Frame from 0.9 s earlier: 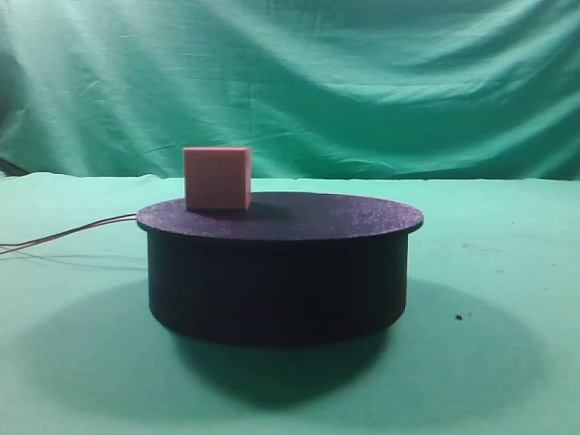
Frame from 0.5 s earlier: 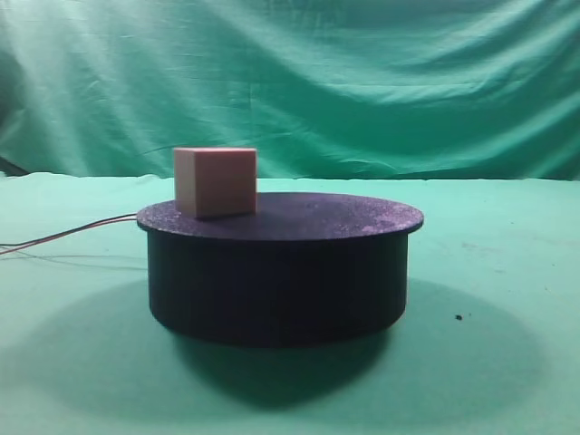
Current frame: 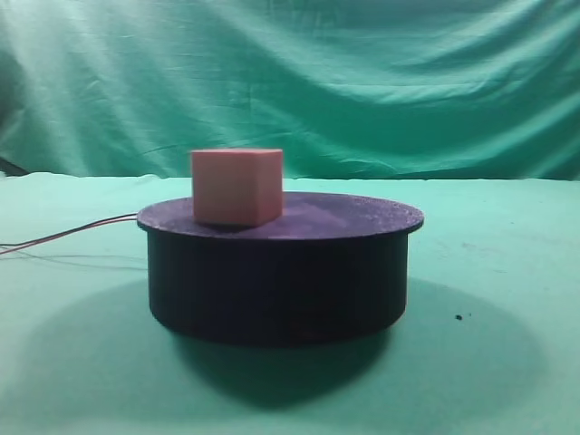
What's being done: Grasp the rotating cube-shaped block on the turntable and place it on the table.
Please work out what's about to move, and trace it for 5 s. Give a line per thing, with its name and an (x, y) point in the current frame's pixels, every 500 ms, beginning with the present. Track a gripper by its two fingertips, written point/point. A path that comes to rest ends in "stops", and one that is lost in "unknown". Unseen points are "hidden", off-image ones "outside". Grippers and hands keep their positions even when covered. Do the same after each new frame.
pink cube block: (237, 187) (288, 188) (329, 186) (340, 182) (333, 177) (357, 157) (446, 117) (525, 107) (561, 222) (575, 267) (575, 267)
black robot gripper: outside outside outside outside (323, 93)/(416, 121) (305, 120)/(415, 147) (416, 102)/(494, 118) (509, 101)/(560, 105) (527, 168)/(574, 160) outside outside

